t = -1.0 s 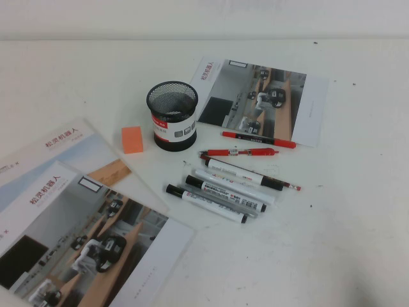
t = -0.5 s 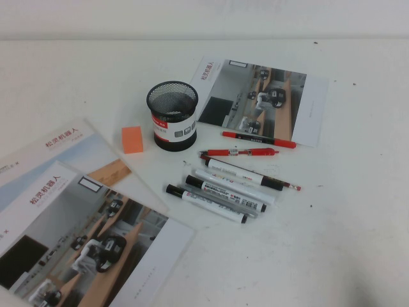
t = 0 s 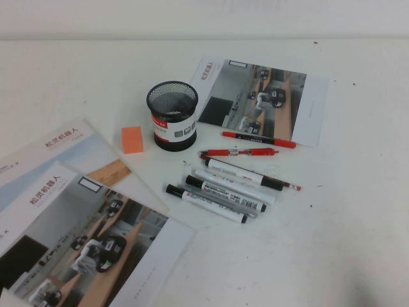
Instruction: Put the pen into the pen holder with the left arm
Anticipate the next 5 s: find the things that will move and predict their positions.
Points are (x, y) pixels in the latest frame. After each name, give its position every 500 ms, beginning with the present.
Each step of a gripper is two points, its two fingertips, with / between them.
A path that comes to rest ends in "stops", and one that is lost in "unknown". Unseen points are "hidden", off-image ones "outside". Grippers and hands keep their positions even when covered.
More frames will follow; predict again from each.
white marker with black cap: (206, 203) (206, 203) (206, 203) (206, 203) (206, 203) (206, 203) (206, 203) (206, 203) (207, 204) (195, 164) (181, 113)
robot's left gripper: outside outside (13, 252)/(13, 252) (49, 215)/(49, 215) (151, 176)/(151, 176) (198, 193)/(198, 193) (201, 206)/(199, 212) (210, 199)/(202, 218) (210, 204)/(203, 221) (206, 206)/(204, 212) (227, 107)/(229, 114)

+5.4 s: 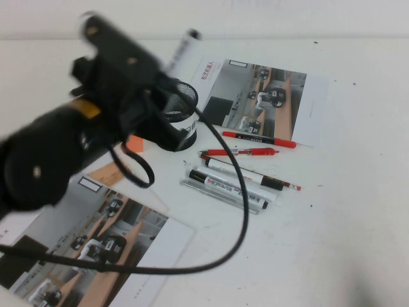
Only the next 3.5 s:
white marker with black cap: (169, 72) (151, 49) (164, 51) (170, 72) (181, 94) stops
robot's left gripper: (164, 78)/(171, 83) (149, 54)/(156, 55) (163, 54)/(169, 54) (164, 72)/(172, 73) (153, 73)/(167, 75) (88, 106)/(88, 106) (37, 194)/(37, 194) outside

